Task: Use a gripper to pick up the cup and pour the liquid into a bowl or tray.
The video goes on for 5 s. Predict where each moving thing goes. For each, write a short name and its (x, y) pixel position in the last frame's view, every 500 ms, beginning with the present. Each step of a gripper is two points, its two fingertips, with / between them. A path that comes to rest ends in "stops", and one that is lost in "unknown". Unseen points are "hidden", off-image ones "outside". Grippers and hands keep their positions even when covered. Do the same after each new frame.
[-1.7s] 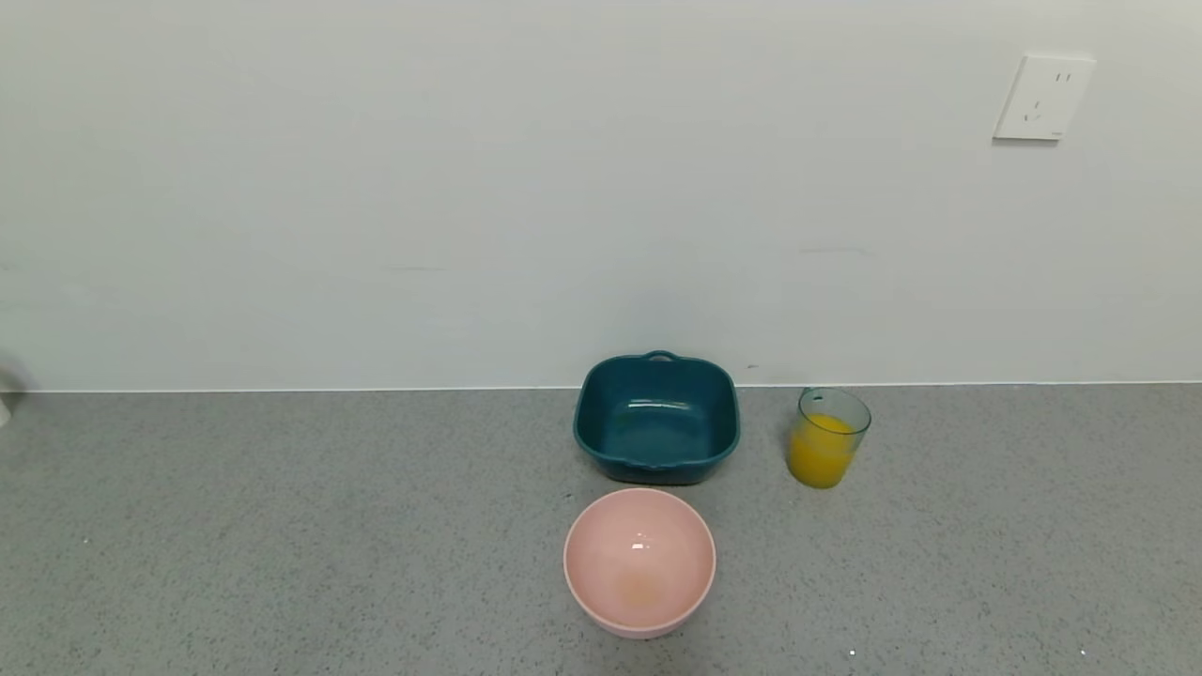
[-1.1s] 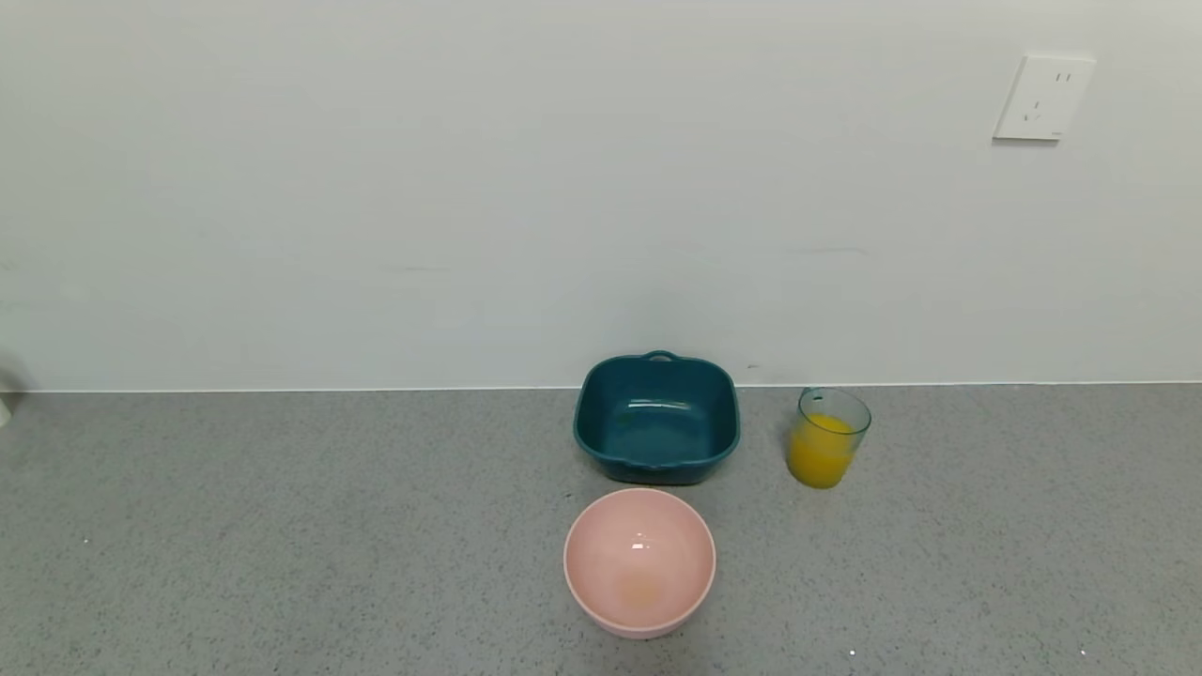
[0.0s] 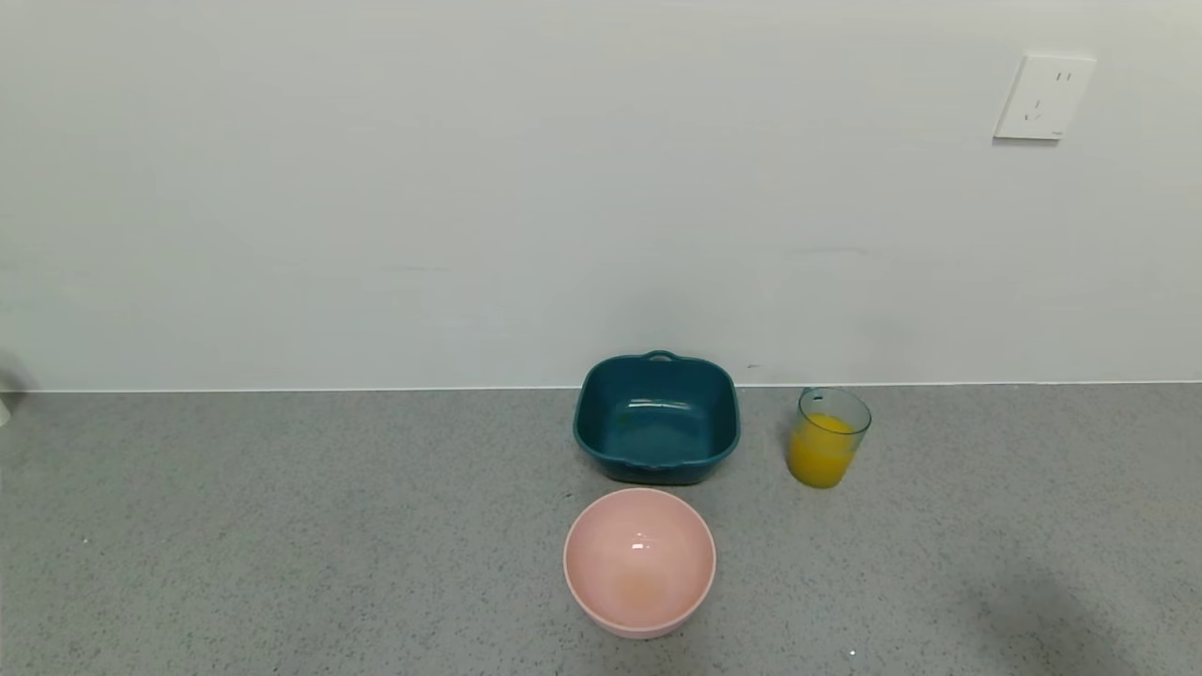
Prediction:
robot's right gripper: outside (1006, 444)/(1109, 424) (887, 468)/(969, 446) (839, 468)/(913, 453) (818, 465)/(887, 455) (808, 456)/(875, 447) (798, 455)/(864, 446) (795, 447)/(861, 439) (788, 452)/(854, 444) (790, 451)/(855, 444) (790, 436)/(855, 431)

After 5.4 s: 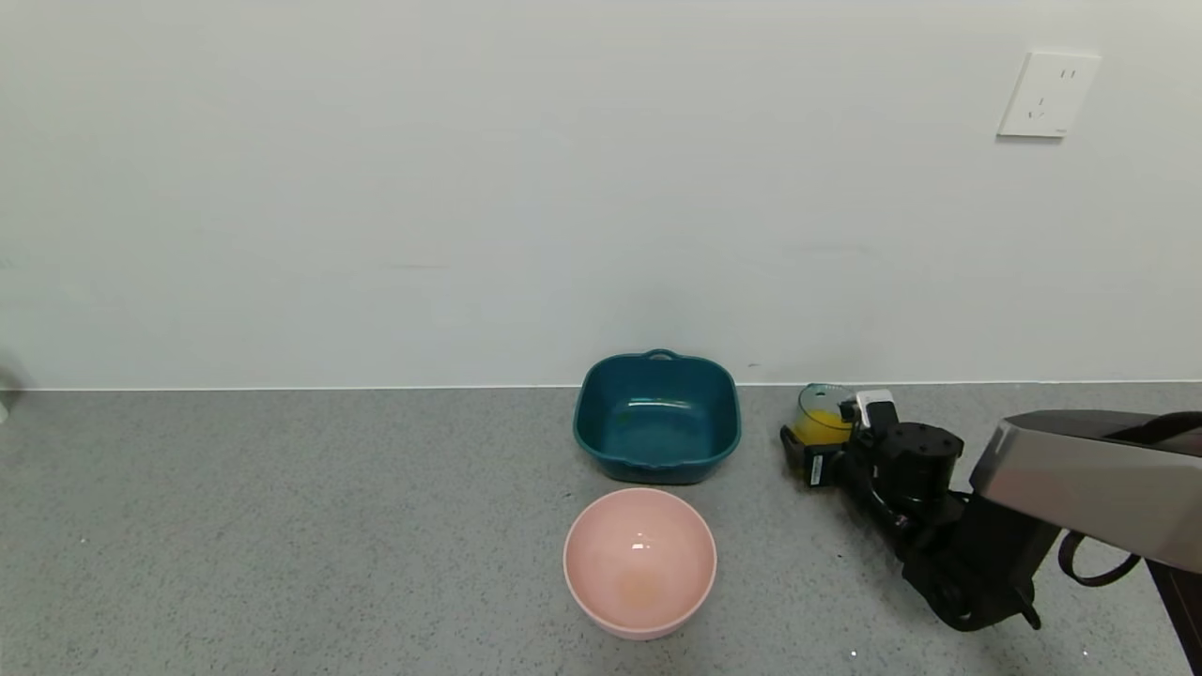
translucent blue cup: (824, 434) (828, 432) (828, 432) (828, 432) (830, 418) (829, 398) (829, 382) (829, 369) (830, 357) (815, 353) (785, 351)
robot's right gripper: (789, 431)/(854, 426) (795, 432)/(847, 428) (795, 433)/(847, 429) (794, 434)/(845, 429) (795, 424)/(848, 419) (795, 408)/(850, 401) (790, 391)/(847, 379) (791, 387)/(850, 372) (800, 376)/(859, 357) (790, 375)/(847, 355) (763, 373)/(816, 349)

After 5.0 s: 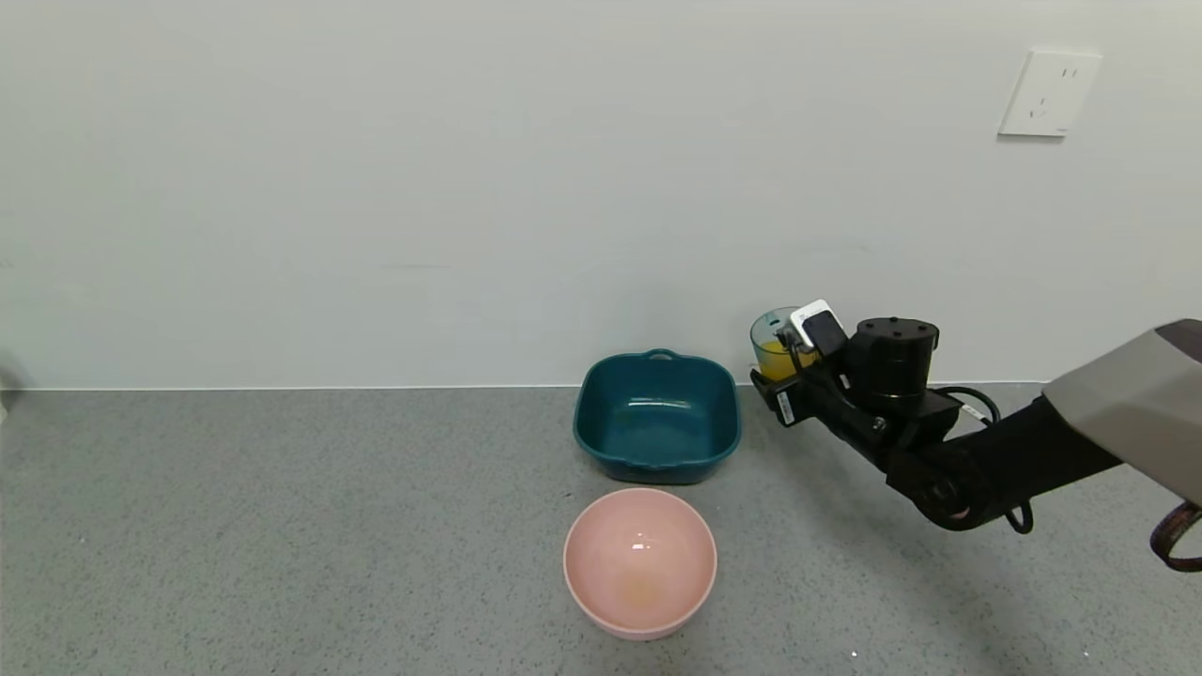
translucent blue cup: (785, 351) (772, 343) (763, 343) (757, 344) (750, 345) (742, 346) (744, 352) (745, 354) (747, 355) (746, 355) (741, 344)
robot's right gripper: (763, 373)/(816, 349) (749, 364)/(799, 338) (748, 359)/(796, 330) (744, 368)/(789, 335) (738, 370)/(780, 333) (736, 368)/(774, 326) (738, 376)/(770, 332) (742, 378)/(769, 330) (749, 377)/(771, 328) (754, 374)/(772, 324) (751, 363)/(765, 311)

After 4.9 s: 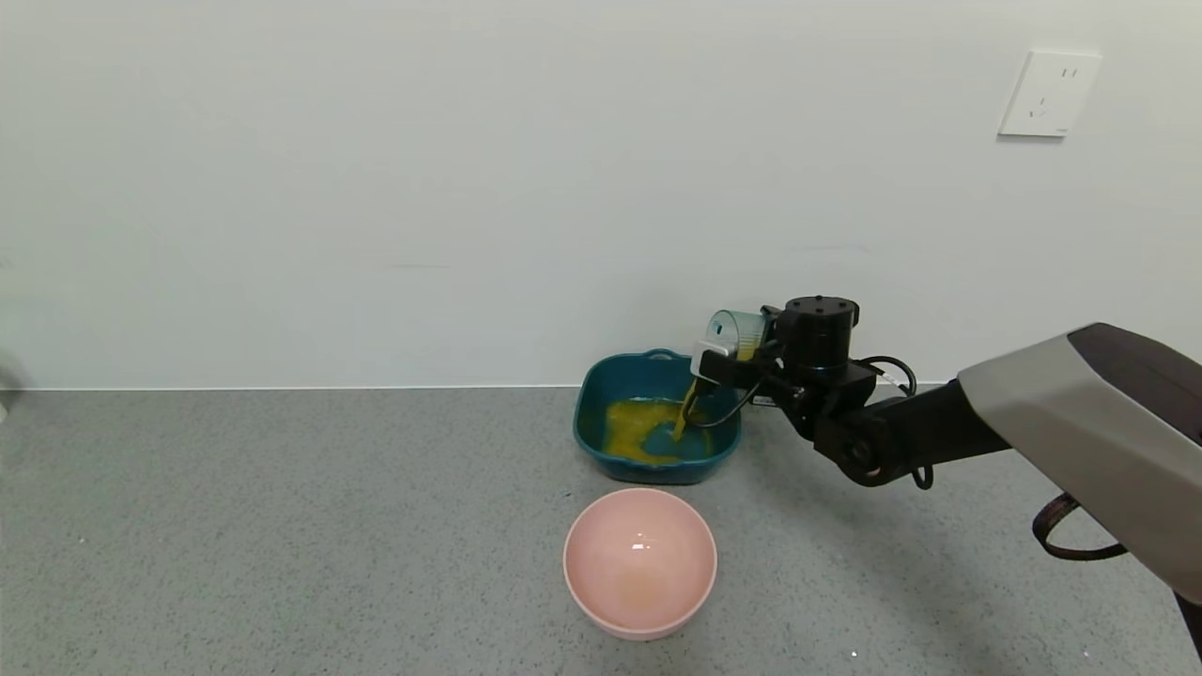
translucent blue cup: (742, 344) (739, 345) (732, 346) (725, 346) (720, 346) (715, 345) (715, 345) (714, 344) (718, 349) (749, 346) (789, 353)
robot's right gripper: (753, 363)/(767, 311) (753, 363)/(762, 310) (751, 361)/(754, 309) (747, 361)/(743, 309) (745, 358)/(735, 306) (743, 358)/(733, 306) (742, 356)/(731, 305) (741, 355)/(732, 303) (730, 368)/(738, 314) (747, 373)/(779, 323) (786, 380)/(842, 345)

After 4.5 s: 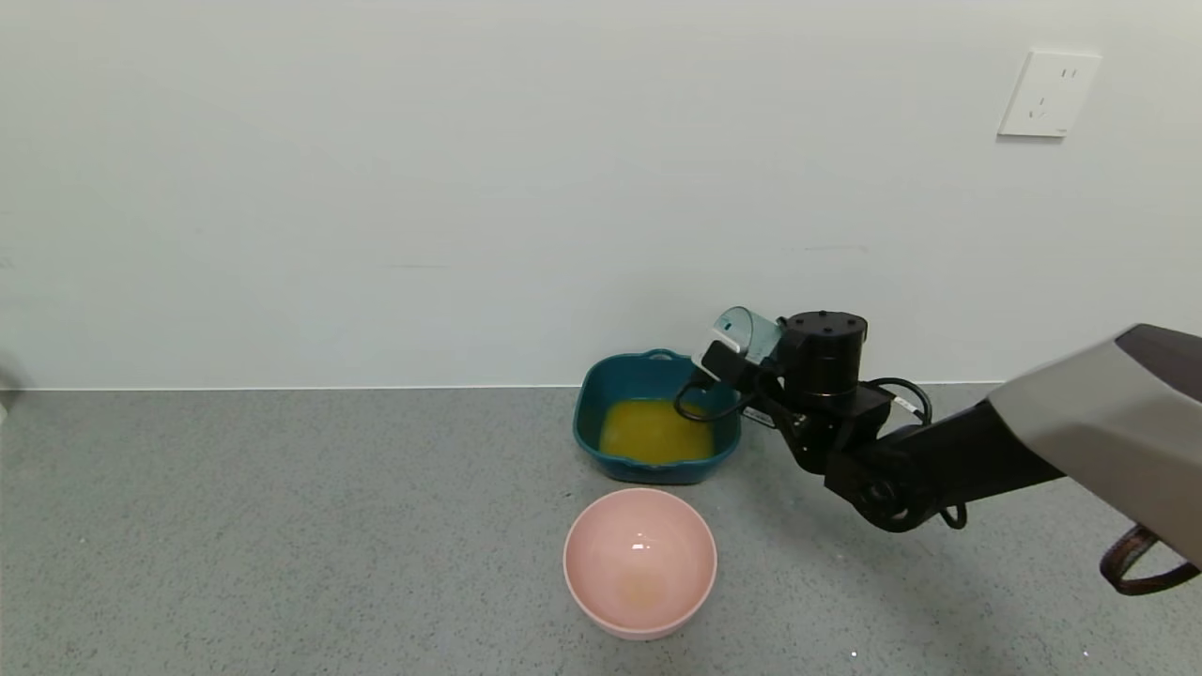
translucent blue cup: (751, 346) (791, 353) (831, 361) (854, 364) (873, 383) (894, 395) (905, 411) (901, 424) (899, 429) stops
robot's right gripper: (750, 373)/(783, 324) (788, 380)/(846, 346) (806, 376)/(875, 364) (816, 377)/(886, 377) (836, 391)/(901, 397) (862, 400)/(925, 409) (875, 412)/(936, 422) (870, 425)/(929, 434) (866, 428)/(924, 437) stops

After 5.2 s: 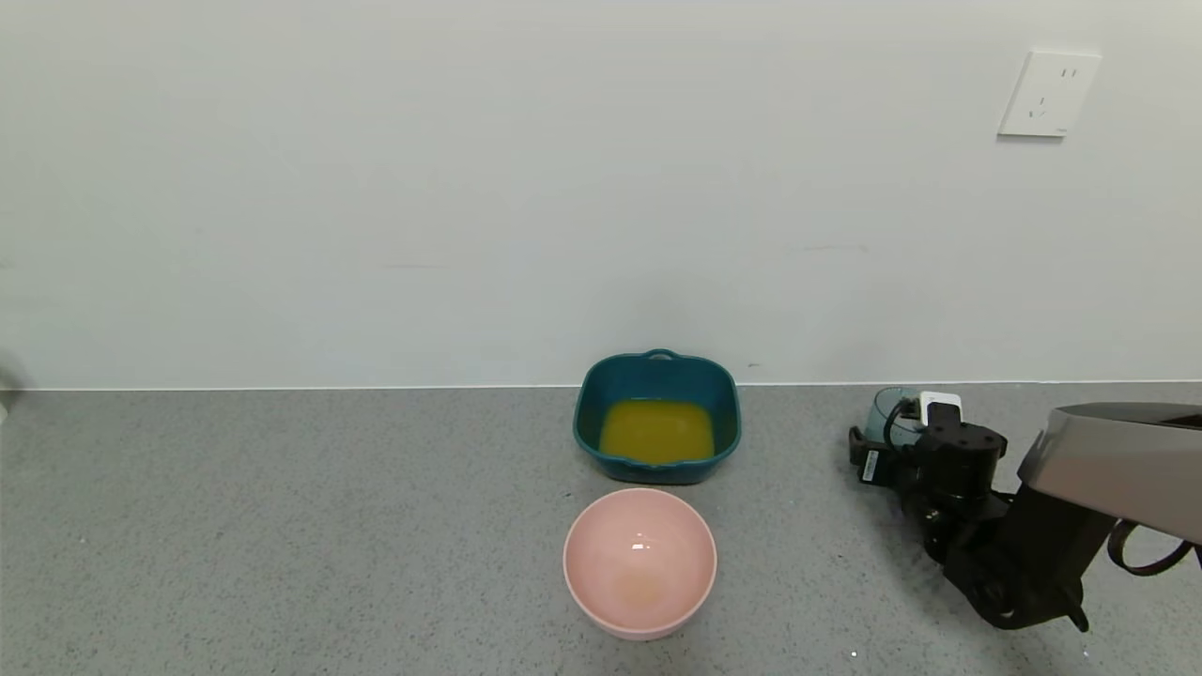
robot's right gripper: (858, 432)/(926, 441) (861, 446)/(934, 452) (880, 454)/(962, 456) (926, 474)/(1023, 467) (1083, 522)/(1200, 505) outside outside outside outside outside outside

